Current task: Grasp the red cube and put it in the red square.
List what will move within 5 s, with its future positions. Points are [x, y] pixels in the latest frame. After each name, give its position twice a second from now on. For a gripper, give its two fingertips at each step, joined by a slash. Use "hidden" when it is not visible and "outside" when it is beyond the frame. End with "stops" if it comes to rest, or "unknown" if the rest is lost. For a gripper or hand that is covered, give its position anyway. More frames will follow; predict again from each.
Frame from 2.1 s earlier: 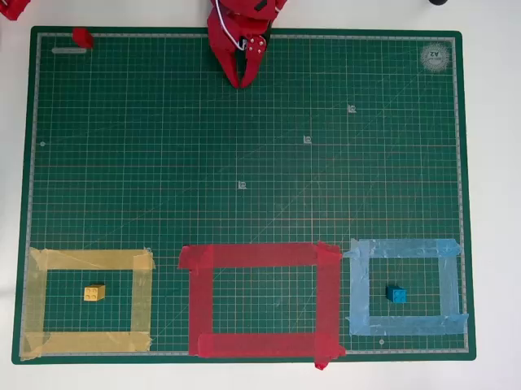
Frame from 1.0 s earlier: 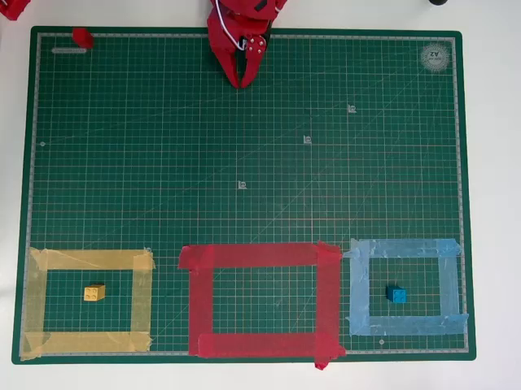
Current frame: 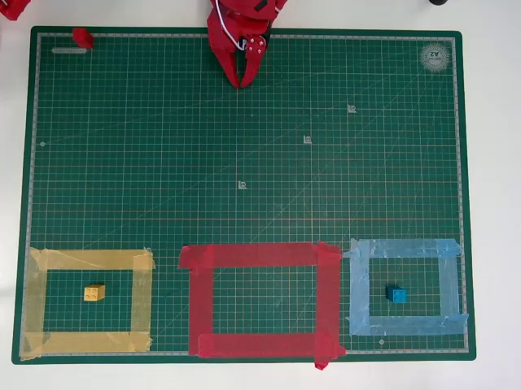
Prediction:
gripper: [239, 87]/[240, 87] [239, 87]/[240, 87] [221, 81]/[222, 82] [58, 38]/[59, 39] [17, 45]/[17, 45] outside [44, 10]/[44, 10] [56, 6]/[56, 6] [46, 9]/[47, 19] [59, 22]/[61, 41] [69, 28]/[72, 47]

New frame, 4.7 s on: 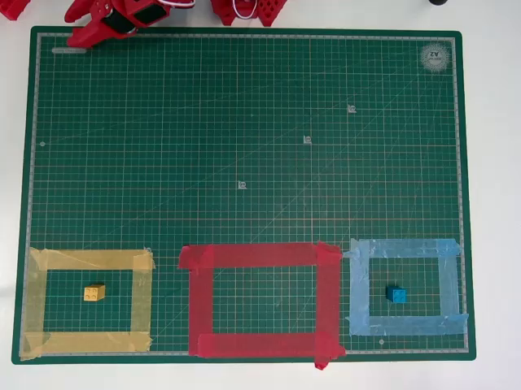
red cube: [82, 37] [82, 37] [82, 37] [82, 37] [82, 37] [82, 37] [81, 37] [41, 82] [67, 207] [175, 321] [204, 319]
gripper: [64, 25]/[67, 44] [73, 30]/[75, 48] [82, 33]/[85, 51] [80, 34]/[83, 52] [77, 35]/[79, 52] [79, 38]/[82, 55] [79, 37]/[80, 46] [42, 69]/[45, 77] [42, 218]/[48, 225] [171, 324]/[182, 328] [202, 319]/[212, 322]

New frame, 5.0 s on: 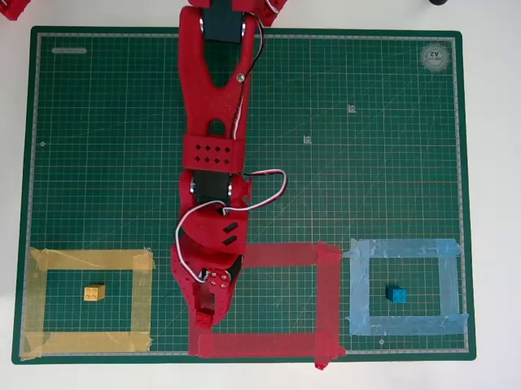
red cube: [204, 319] [227, 305] [249, 291] [248, 289] [247, 287] stops
gripper: [202, 319]/[212, 322] [237, 294]/[247, 296] [244, 294]/[255, 295] [245, 293]/[255, 293] [245, 292]/[255, 292] [242, 288]/[252, 288] [242, 289]/[253, 289] [242, 290]/[257, 290] [240, 266]/[259, 266] [241, 165]/[245, 165] [243, 126]/[244, 126]

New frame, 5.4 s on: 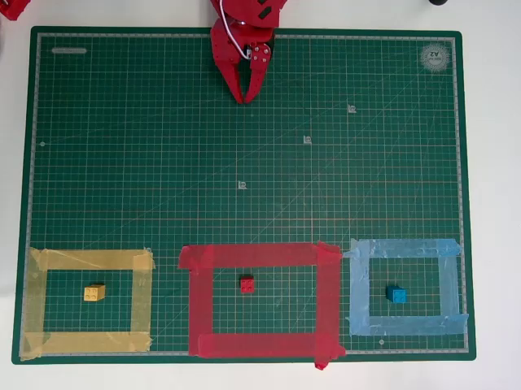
gripper: [243, 102]/[244, 102] [241, 87]/[242, 88] stops

